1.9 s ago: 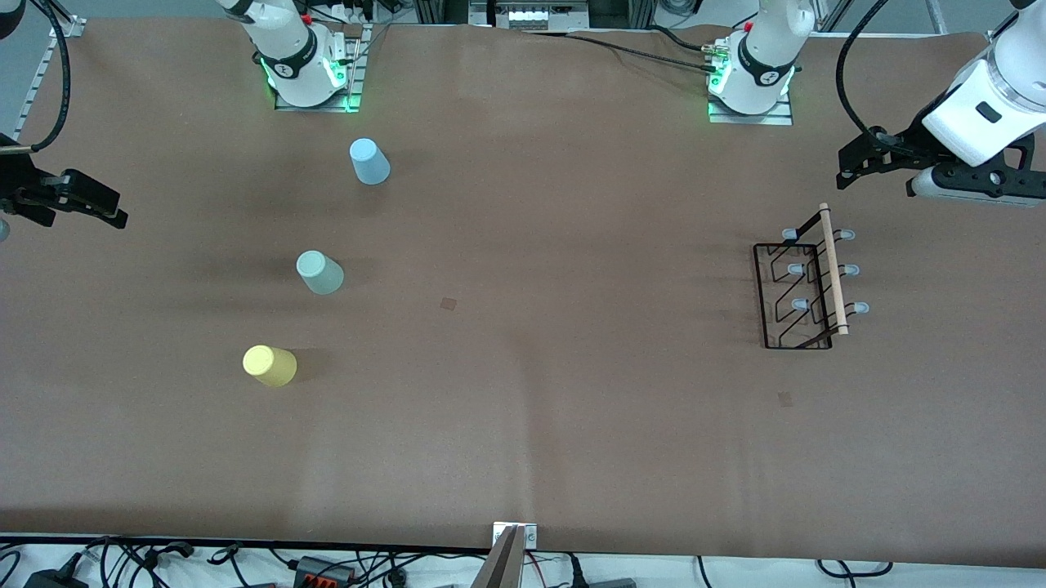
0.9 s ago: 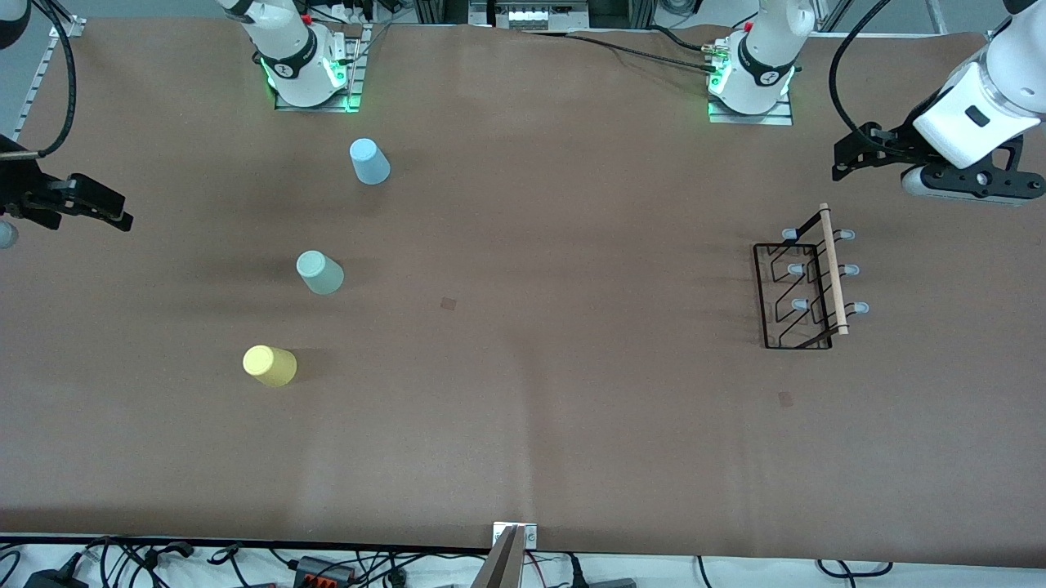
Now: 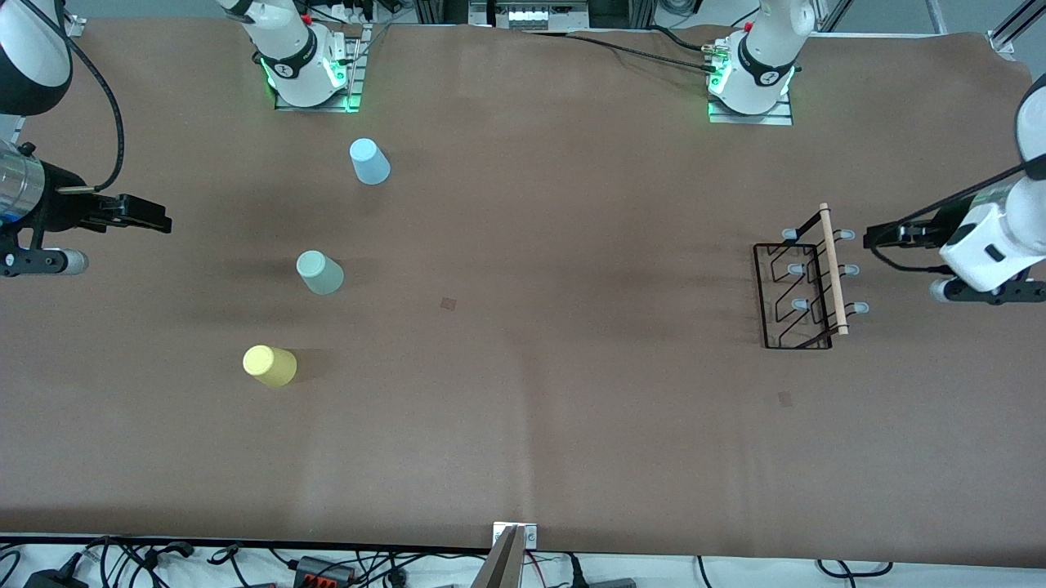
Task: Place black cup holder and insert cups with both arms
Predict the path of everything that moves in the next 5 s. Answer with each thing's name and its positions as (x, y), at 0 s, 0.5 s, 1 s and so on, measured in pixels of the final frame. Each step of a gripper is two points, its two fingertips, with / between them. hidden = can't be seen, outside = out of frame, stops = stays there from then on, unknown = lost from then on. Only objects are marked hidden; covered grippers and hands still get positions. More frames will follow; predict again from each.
black wire cup holder with wooden handle: (807, 286) (807, 286) (807, 286) (807, 286) (805, 285) (811, 281) (717, 270) (594, 258) (549, 260) (542, 266) (539, 266)
robot's left gripper: (867, 242)/(924, 242) (822, 272)/(873, 274) (805, 265)/(852, 268) (809, 262)/(837, 265) (818, 263)/(826, 264) (827, 257)/(836, 258) (725, 241)/(734, 241) (583, 224)/(592, 224) (538, 233)/(546, 233) (533, 239)/(541, 239) (524, 247)/(561, 249)
robot's right gripper: (107, 226)/(167, 226) (130, 241)/(187, 241) (170, 255)/(222, 254) (190, 264)/(239, 264) (201, 266)/(249, 265) (234, 265)/(280, 270) (280, 281)/(322, 287) (288, 269)/(329, 274) stops

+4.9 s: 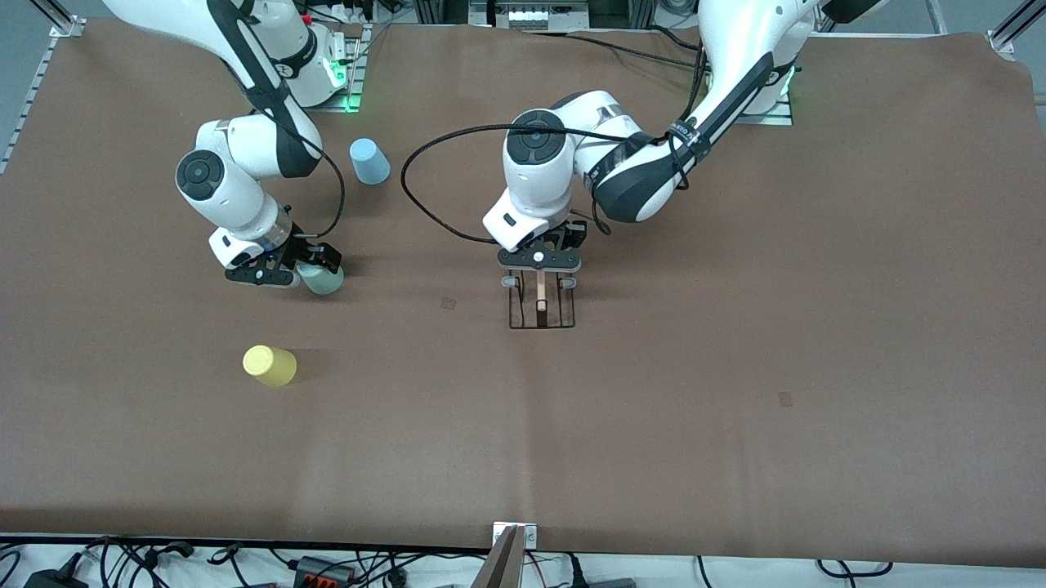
mint green cup: (320, 273) (320, 273) (323, 274) (329, 267) (368, 247) (455, 209) (504, 196) (506, 205) (510, 212) (513, 221) (513, 222)
robot's left gripper: (528, 248)/(558, 249) (553, 234)/(606, 236) (707, 228)/(774, 229) (833, 233)/(899, 242) (881, 193)/(952, 200) (865, 195)/(929, 205) (876, 214)/(943, 225) stops
robot's right gripper: (293, 267)/(333, 270) (298, 268)/(331, 271) (301, 269)/(329, 271) (291, 270)/(321, 271) (339, 240)/(370, 245) (446, 188)/(475, 200) (489, 181)/(517, 195) (490, 189)/(518, 202) (489, 192)/(525, 209) (445, 220)/(487, 239) (312, 272)/(360, 281)

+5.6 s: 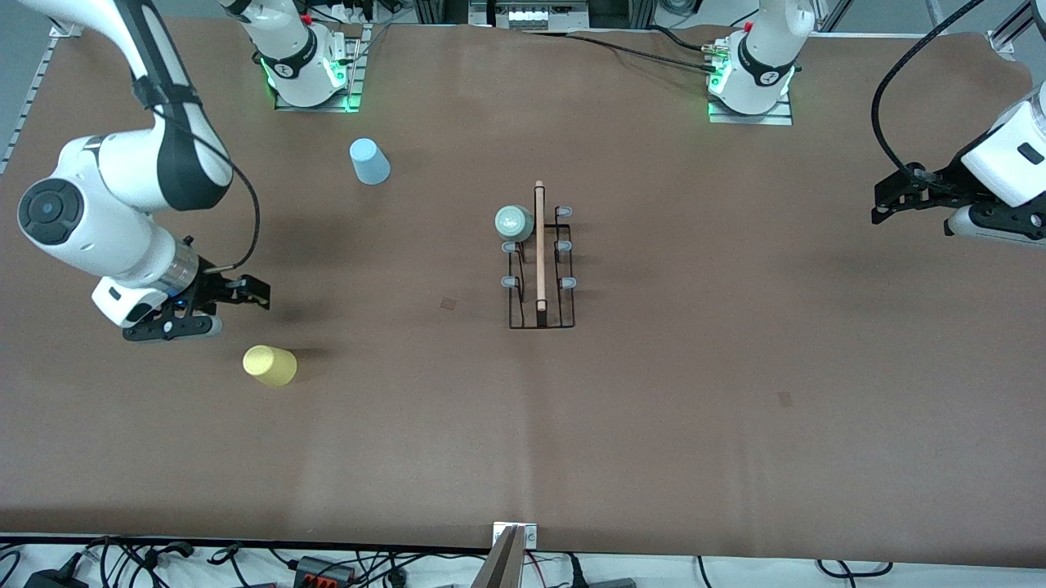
yellow cup: (270, 364) (270, 364) (270, 364) (270, 364) (270, 364) (269, 366) (268, 370) (290, 361) (394, 309) (472, 274) (501, 277)
robot's right gripper: (215, 311)/(264, 306) (222, 343)/(268, 336) (222, 361)/(268, 354) (230, 365)/(276, 357) (231, 370)/(276, 362) (242, 369)/(286, 361) (249, 371)/(280, 365) (258, 366)/(290, 359) (370, 307)/(404, 311) (453, 263)/(486, 272) (477, 268)/(510, 275)

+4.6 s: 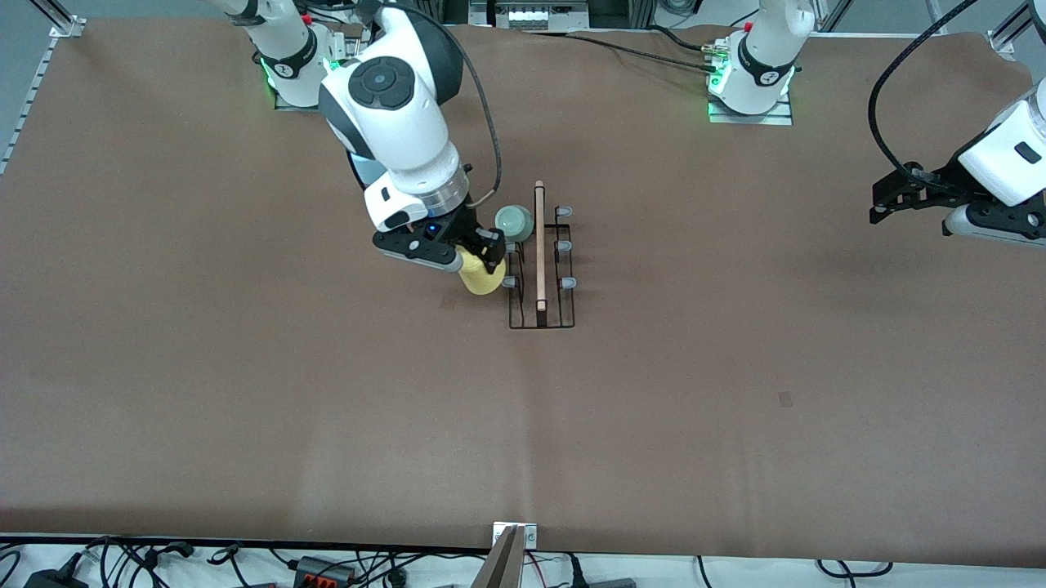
yellow cup: (481, 269) (502, 278) (508, 285) (509, 291) stops
robot's right gripper: (457, 262)/(491, 270) (479, 269)/(512, 277) (483, 277)/(515, 284) (488, 284)/(520, 291) (477, 288)/(517, 298) (452, 296)/(498, 309) (292, 259)/(345, 275) (89, 204)/(136, 229) (2, 190)/(63, 209) (23, 197)/(87, 208) (44, 220)/(107, 230)

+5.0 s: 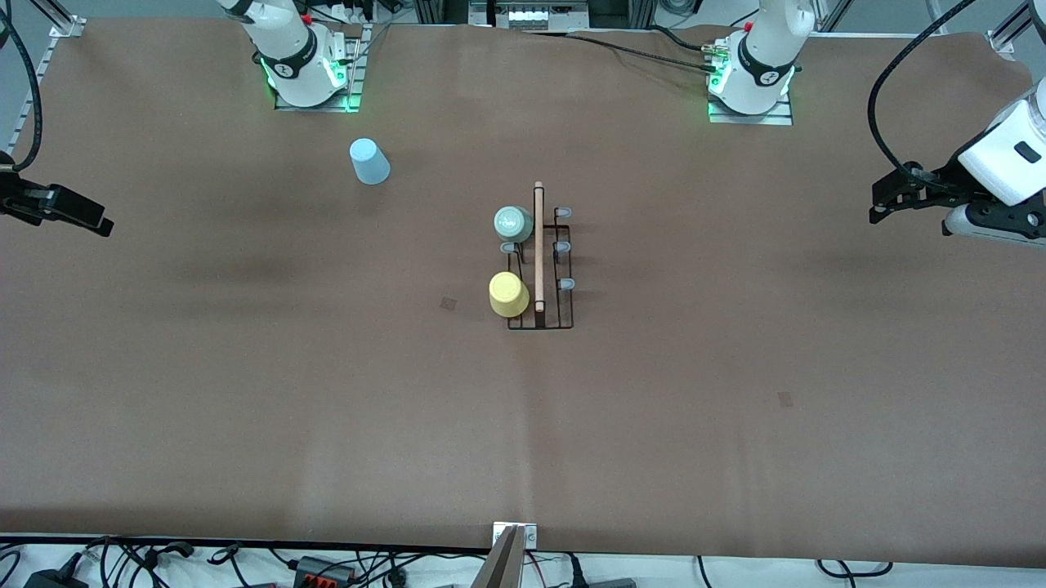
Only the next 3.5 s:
robot's right gripper: (44, 220)/(107, 230) (47, 219)/(112, 227) (39, 212)/(105, 220) (56, 208)/(121, 213) stops

